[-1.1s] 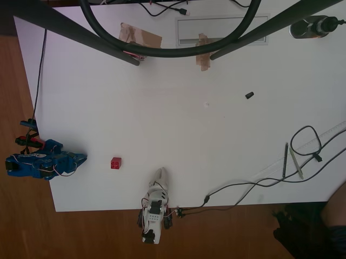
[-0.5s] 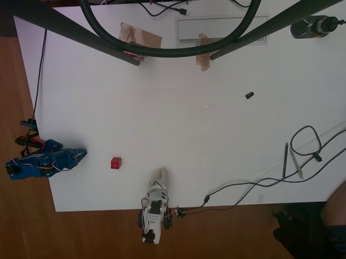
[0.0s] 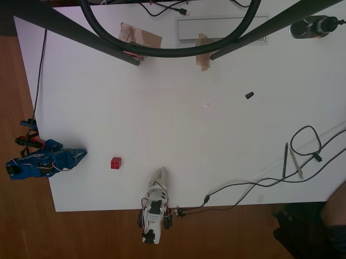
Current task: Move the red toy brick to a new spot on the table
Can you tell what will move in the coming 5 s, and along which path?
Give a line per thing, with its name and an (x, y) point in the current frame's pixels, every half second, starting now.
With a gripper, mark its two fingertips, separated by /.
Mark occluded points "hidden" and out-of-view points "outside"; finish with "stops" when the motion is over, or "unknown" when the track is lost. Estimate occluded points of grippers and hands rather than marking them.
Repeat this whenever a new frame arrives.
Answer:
red toy brick: (116, 163) (116, 163) (116, 163) (116, 163) (116, 163) (116, 163) (118, 161) (121, 157) (132, 149) (148, 148) (147, 152)
gripper: (88, 152)/(88, 152) (88, 152)/(88, 152) (88, 153)/(88, 153) (99, 159)/(100, 157) (116, 171)/(118, 161) (119, 172)/(121, 161) (119, 169)/(120, 162) (124, 162)/(125, 155) (136, 154)/(136, 147) (151, 154)/(152, 148) (150, 158)/(152, 152)

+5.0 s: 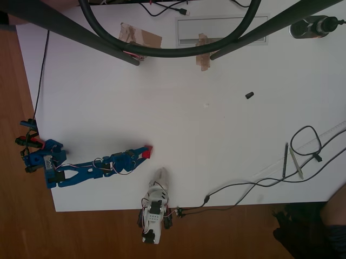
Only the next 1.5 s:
gripper: (150, 158)/(152, 152) (148, 156)/(150, 149) (120, 171)/(121, 169) (92, 159)/(92, 159)

